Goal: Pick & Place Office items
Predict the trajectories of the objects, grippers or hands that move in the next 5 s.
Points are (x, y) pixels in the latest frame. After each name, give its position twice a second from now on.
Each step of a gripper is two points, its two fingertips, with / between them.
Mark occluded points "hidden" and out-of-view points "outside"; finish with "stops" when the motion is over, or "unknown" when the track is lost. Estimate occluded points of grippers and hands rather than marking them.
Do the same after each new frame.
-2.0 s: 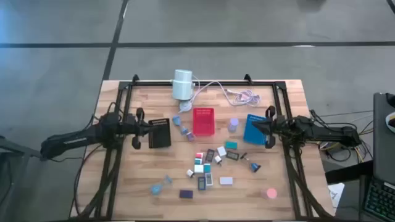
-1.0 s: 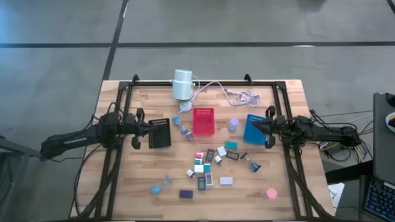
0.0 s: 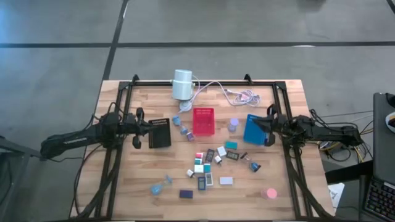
purple sand timer: (233, 125) (233, 125) (233, 125) (233, 125) (233, 125) (233, 125) (233, 125) (233, 124) (234, 122) (237, 119) (250, 115)
robot's right gripper: (252, 119)/(252, 119) (249, 110)/(250, 107) (244, 113)/(246, 106) (237, 121)/(235, 112) (233, 127)/(232, 115) (232, 129)/(232, 117) (231, 129)/(231, 118) (232, 128)/(231, 118) (233, 126)/(232, 119) (237, 120)/(237, 113) (253, 118)/(254, 111)

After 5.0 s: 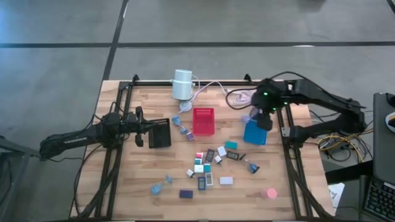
purple sand timer: (250, 115) (256, 125) (257, 130) (260, 124) (262, 118) (255, 119) (254, 120) stops
robot's right gripper: (253, 118)/(254, 111) (259, 128)/(259, 121) (261, 132)/(261, 126) (260, 128)/(260, 122) (264, 121)/(266, 115) (256, 121)/(258, 115) (253, 123)/(256, 117) (251, 124)/(253, 118) (250, 125)/(252, 118) (251, 123)/(254, 114) (247, 100)/(248, 94)

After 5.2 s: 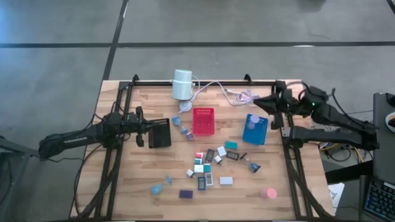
robot's left gripper: (159, 125)/(159, 125) (159, 125)/(159, 125) (159, 125)/(159, 125) (159, 125)/(159, 125) (159, 124)/(159, 124) (158, 115)/(158, 115) (171, 129)/(171, 129) (193, 144)/(193, 144) (218, 144)/(216, 151) (216, 145)/(213, 156) (215, 146)/(211, 159)
robot's right gripper: (253, 103)/(253, 102) (255, 111)/(255, 111) (256, 115)/(256, 115) (252, 119)/(252, 119) stops

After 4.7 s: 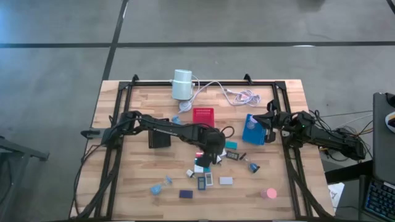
black ink pad: hidden hidden hidden hidden hidden hidden hidden (189, 136) (164, 129) (156, 128) (155, 125)
robot's left gripper: (215, 145)/(211, 157) (215, 147)/(211, 160) (213, 150)/(208, 162) (213, 150)/(208, 163) (214, 150)/(209, 162) (212, 153)/(209, 159) (211, 153)/(210, 154) (198, 138)/(197, 140) (161, 126)/(161, 128) (157, 129)/(157, 130) (157, 124)/(157, 126)

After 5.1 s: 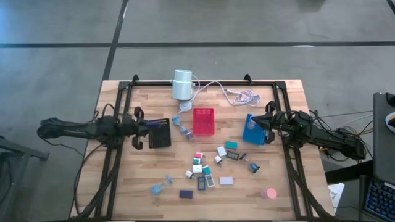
black ink pad: (155, 125) (177, 118) hidden hidden hidden hidden hidden hidden hidden hidden (199, 119)
robot's left gripper: (158, 124)/(158, 125) (182, 118)/(182, 119) (203, 116)/(203, 118) (203, 118)/(203, 119) (201, 114)/(202, 116) (201, 116)/(202, 117) (200, 116)/(200, 118) (200, 117)/(200, 123) (200, 114)/(201, 122) (187, 120)/(187, 122) (170, 123)/(170, 124)

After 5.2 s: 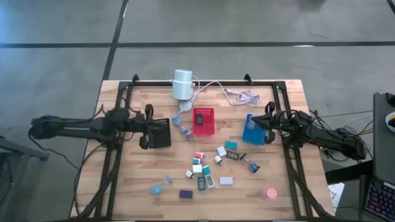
robot's left gripper: (167, 127)/(167, 127) (162, 129)/(162, 129) (162, 130)/(162, 130) (162, 130)/(162, 130) (162, 130)/(162, 130) (162, 130)/(162, 130) (162, 129)/(162, 129) (159, 114)/(159, 114) (157, 107)/(157, 107) stops
robot's right gripper: (251, 118)/(251, 118) (251, 119)/(251, 119) (251, 119)/(251, 119) (251, 119)/(251, 119) (251, 119)/(251, 119) (250, 120)/(250, 119) (250, 119)/(250, 119) (251, 119)/(251, 119) (247, 108)/(247, 108) (229, 117)/(229, 115) (222, 147)/(220, 138)

